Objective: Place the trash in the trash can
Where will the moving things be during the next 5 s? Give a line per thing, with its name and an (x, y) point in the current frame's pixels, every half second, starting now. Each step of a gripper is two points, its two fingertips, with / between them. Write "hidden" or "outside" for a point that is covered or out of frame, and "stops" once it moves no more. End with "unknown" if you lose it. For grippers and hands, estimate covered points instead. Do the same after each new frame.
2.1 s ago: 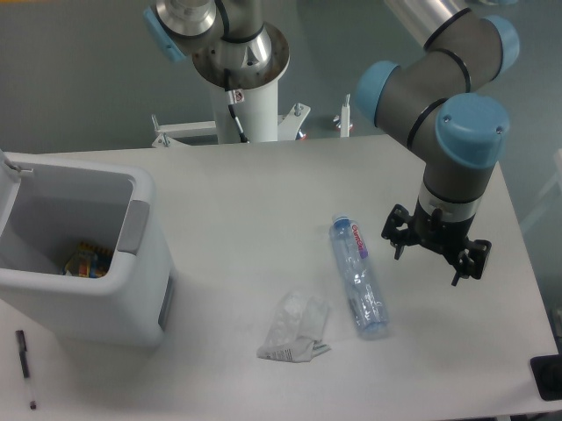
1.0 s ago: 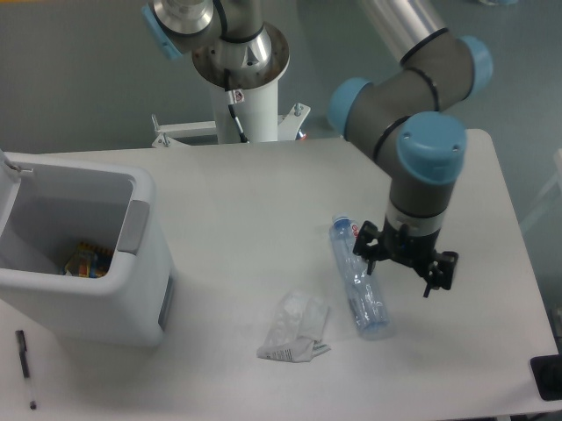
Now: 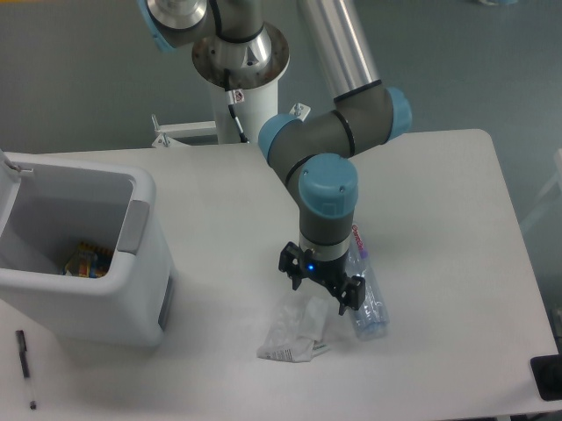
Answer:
crumpled white plastic wrapper: (296, 329) (293, 331) (288, 334) (293, 343) (287, 359) (231, 334) (154, 297) (73, 270) (57, 237) (60, 236) (66, 239)
gripper: (342, 311)/(299, 288) (326, 316)/(298, 301) (315, 313)/(315, 313) (326, 322)/(326, 322) (316, 340)/(316, 340) (274, 319)/(274, 319) (206, 271)/(206, 271) (120, 255)/(120, 255) (112, 221)/(112, 221) (123, 226)/(91, 206) (144, 230)/(98, 201)

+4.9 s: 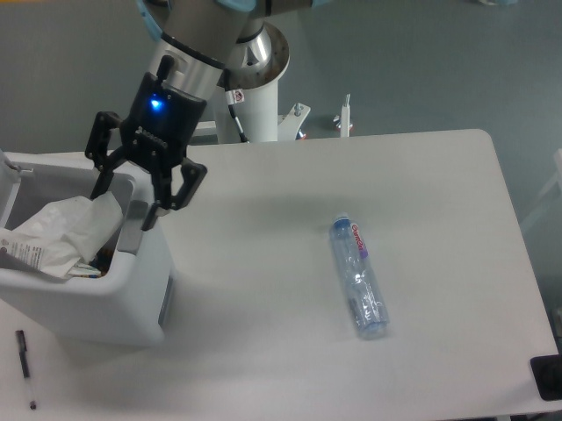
crumpled white plastic wrapper: (61, 236) (100, 264) stops
gripper: (139, 230)/(95, 203) (198, 226)/(136, 195) (249, 229)/(183, 203) (326, 270)/(260, 250) (391, 284)/(332, 274) (416, 292)/(362, 291) (403, 298)/(350, 297) (397, 303)/(346, 302) (399, 302)/(348, 300) (391, 309)/(343, 306) (395, 312)/(348, 309)

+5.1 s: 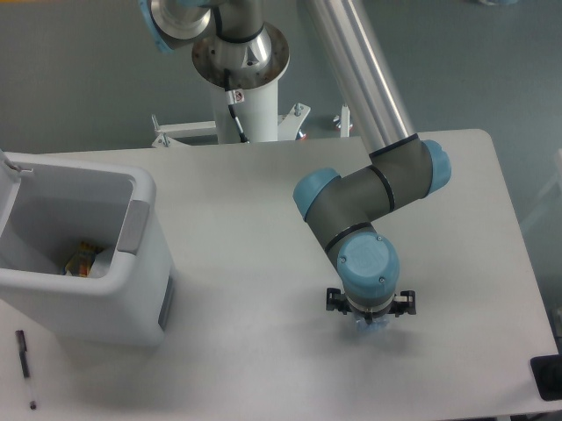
clear plastic bottle: (359, 277) (359, 277) (358, 277) (356, 277) (345, 281) (329, 287) (296, 288) (251, 286) (185, 279) (131, 270) (89, 258)
gripper: (395, 311)/(348, 309) (397, 311)/(351, 310) (377, 315)/(345, 315) (367, 317)/(344, 317) (356, 325)/(333, 325) (350, 326)/(325, 325) (310, 319)/(280, 315) (265, 317)/(228, 307) (191, 313)/(151, 295) (124, 294)/(82, 272) (56, 287)/(9, 261)

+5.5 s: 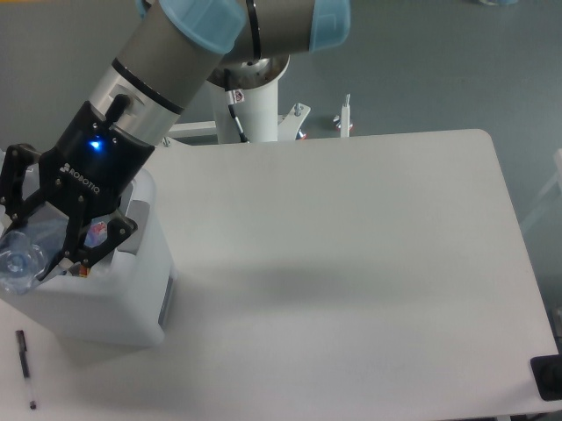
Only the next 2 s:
crumpled white plastic wrapper: (100, 264) hidden (80, 272) stops
clear plastic bottle: (47, 246) (101, 255) (99, 265) stops
gripper: (38, 280)/outside (68, 275)/(1, 225) (166, 290)/(98, 245) (274, 315)/(201, 277) (425, 288)/(361, 276)

